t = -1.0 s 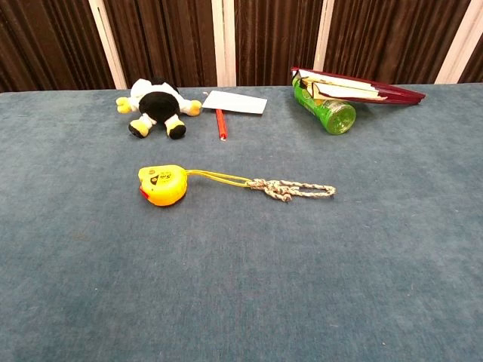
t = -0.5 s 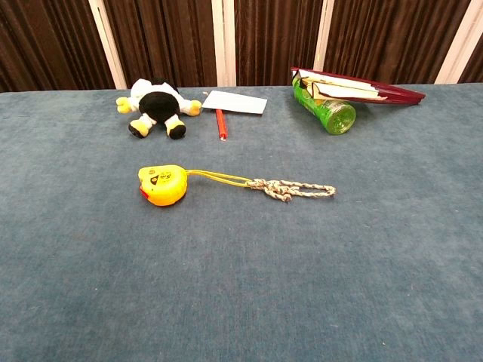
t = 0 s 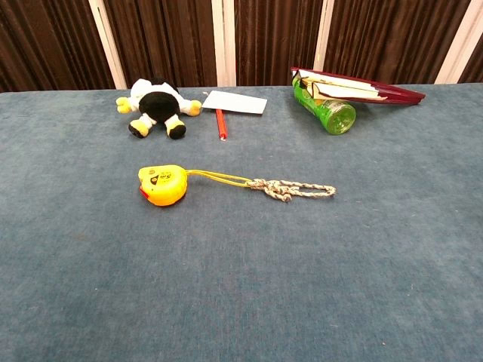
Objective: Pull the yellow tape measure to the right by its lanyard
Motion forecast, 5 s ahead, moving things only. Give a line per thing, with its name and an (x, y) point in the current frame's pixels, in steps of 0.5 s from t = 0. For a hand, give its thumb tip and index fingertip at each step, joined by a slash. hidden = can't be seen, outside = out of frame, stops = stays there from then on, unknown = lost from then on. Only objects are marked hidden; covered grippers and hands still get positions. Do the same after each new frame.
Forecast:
yellow tape measure: (164, 185) (164, 185) (164, 185) (164, 185) (164, 185) (164, 185) (164, 185) (164, 185) (164, 185) (167, 184) (196, 189)
white robot hand with black fingers: outside (443, 142)/(416, 103) (364, 175)/(346, 147) (331, 193)/(321, 175) (328, 199)/(323, 186) (325, 200)/(320, 187) (324, 197)/(320, 188) (323, 194)/(321, 188) (321, 193)/(320, 188) (332, 179)/(330, 173) (371, 160)/(369, 155)

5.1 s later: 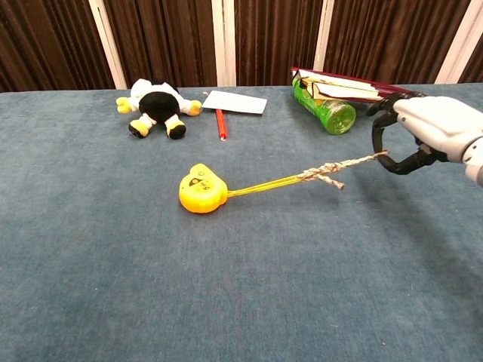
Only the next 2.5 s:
yellow tape measure: (203, 190) (261, 194) (341, 194) (403, 192) (445, 183) (453, 182)
white robot hand with black fingers: (380, 157)/(378, 152) (417, 144)/(417, 139) outside outside outside outside

